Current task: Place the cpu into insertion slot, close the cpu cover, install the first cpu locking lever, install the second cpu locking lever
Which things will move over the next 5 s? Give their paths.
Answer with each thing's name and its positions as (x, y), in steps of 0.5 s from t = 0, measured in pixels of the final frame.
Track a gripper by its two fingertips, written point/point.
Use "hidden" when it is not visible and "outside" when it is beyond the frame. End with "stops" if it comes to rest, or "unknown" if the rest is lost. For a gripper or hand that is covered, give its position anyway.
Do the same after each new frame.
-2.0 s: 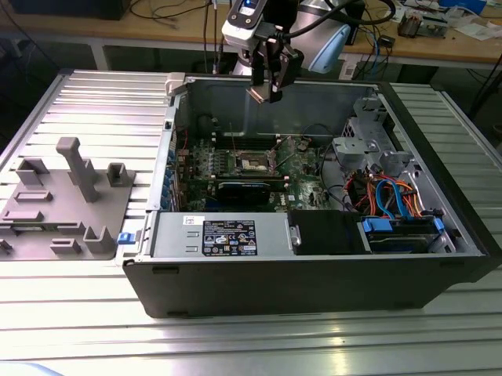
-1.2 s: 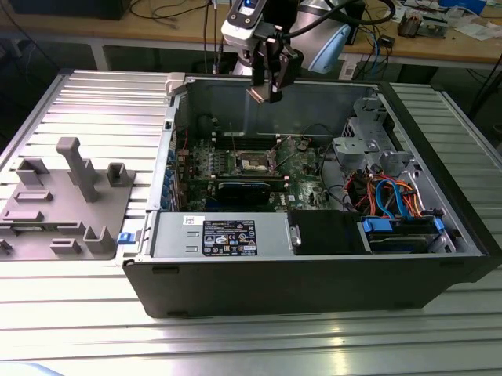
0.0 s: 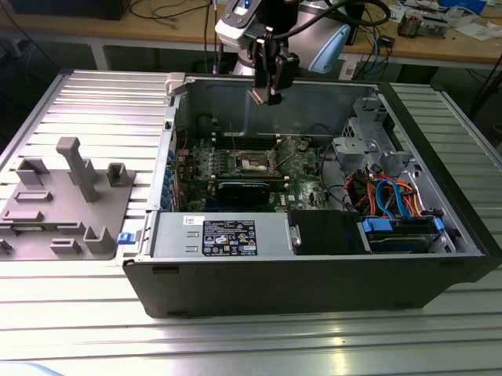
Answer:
silver cpu chip: (266, 93) (266, 95) (267, 97) (267, 99) (267, 101) (267, 103) (267, 103) (267, 103) (267, 106) (267, 108) (268, 111)
gripper: (272, 106)/(262, 92) (273, 109)/(263, 94) (273, 110)/(264, 95) (272, 112)/(264, 98) (272, 115)/(264, 100) (271, 116)/(265, 102) (271, 117)/(265, 102) (271, 117)/(265, 102) (271, 118)/(265, 103) (270, 119)/(266, 104) (270, 122)/(267, 107)

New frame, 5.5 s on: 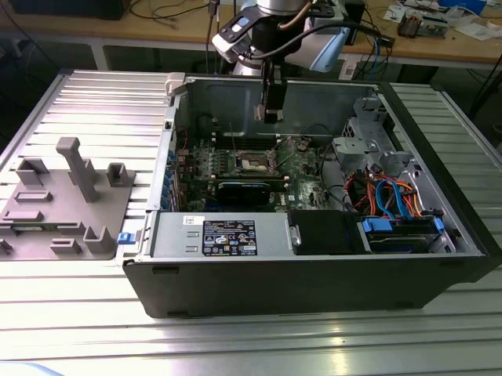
silver cpu chip: (268, 114) (268, 116) (268, 119) (268, 121) (269, 121) (271, 123) (270, 125) (269, 127) stops
gripper: (270, 125)/(268, 110) (270, 128)/(269, 113) (269, 131)/(268, 116) (269, 132)/(268, 118) (269, 132)/(268, 118) (272, 134)/(271, 119) (272, 136)/(270, 122) stops

